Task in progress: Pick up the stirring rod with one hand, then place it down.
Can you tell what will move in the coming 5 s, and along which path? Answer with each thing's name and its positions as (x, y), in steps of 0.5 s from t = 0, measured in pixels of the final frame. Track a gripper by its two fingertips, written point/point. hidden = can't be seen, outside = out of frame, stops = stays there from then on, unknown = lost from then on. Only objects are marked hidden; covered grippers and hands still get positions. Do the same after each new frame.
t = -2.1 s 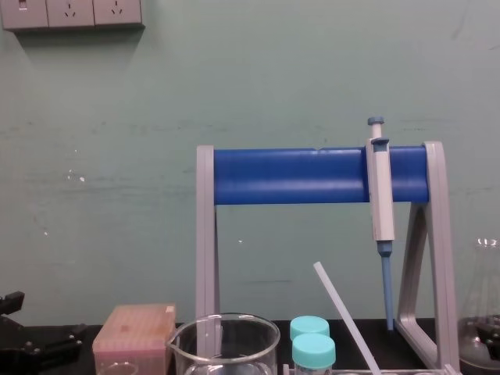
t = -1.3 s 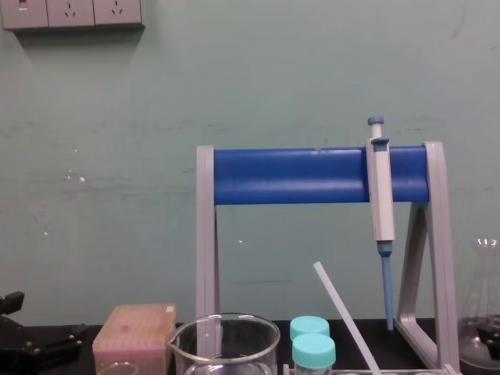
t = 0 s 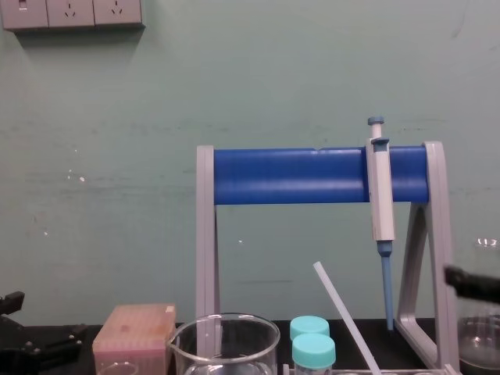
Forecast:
white translucent stirring rod: (370, 359) (370, 359) (370, 359) (370, 359) (370, 359) (370, 359) (370, 357) (372, 336) (384, 278) (405, 197) (420, 141)
right black gripper: (447, 275)/(498, 267) (352, 210)/(402, 204) (309, 274)/(357, 258) (300, 292)/(343, 275) (300, 299)/(337, 282) (304, 301)/(332, 287) (314, 295)/(330, 287) (327, 268)/(336, 264) (349, 202)/(358, 199) (378, 118)/(388, 115) (397, 63)/(409, 61)

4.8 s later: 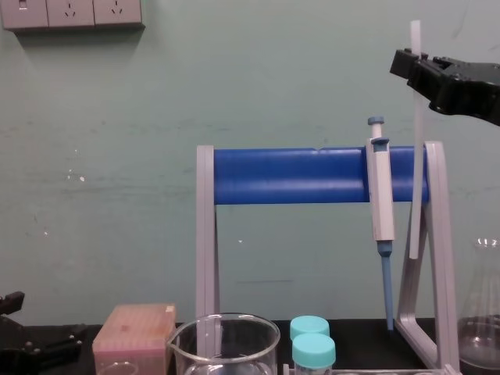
white translucent stirring rod: (417, 140) (423, 143) (423, 147) (420, 150) (417, 153) (415, 155) (415, 156) (415, 157) (410, 191) (405, 225) (400, 259)
right black gripper: (395, 62)/(406, 59) (401, 66)/(412, 63) (399, 70)/(411, 67) (395, 74)/(407, 71) (392, 76)/(404, 74) (390, 78)/(402, 75) (390, 80)/(402, 77) (389, 81)/(401, 78) (383, 114)/(395, 111) (377, 148)/(389, 145) (371, 182)/(382, 179)

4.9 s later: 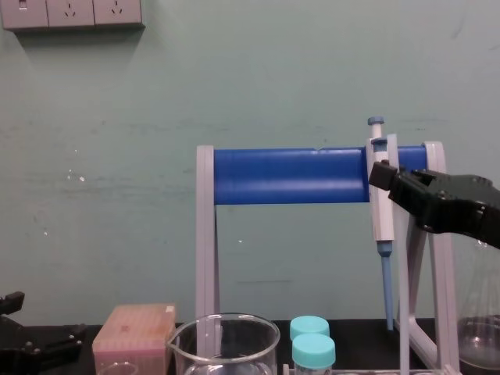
white translucent stirring rod: (401, 252) (395, 291) (388, 317) (384, 338) (382, 347) (378, 352) (373, 357) (369, 359) stops
right black gripper: (373, 174)/(384, 171) (365, 213)/(376, 209) (355, 242)/(366, 238) (350, 264)/(360, 259) (347, 274)/(357, 269) (340, 276)/(359, 267) (331, 276)/(366, 261) (371, 261)/(425, 241) (465, 262)/(495, 244) (480, 266)/(498, 248) (479, 265)/(498, 247)

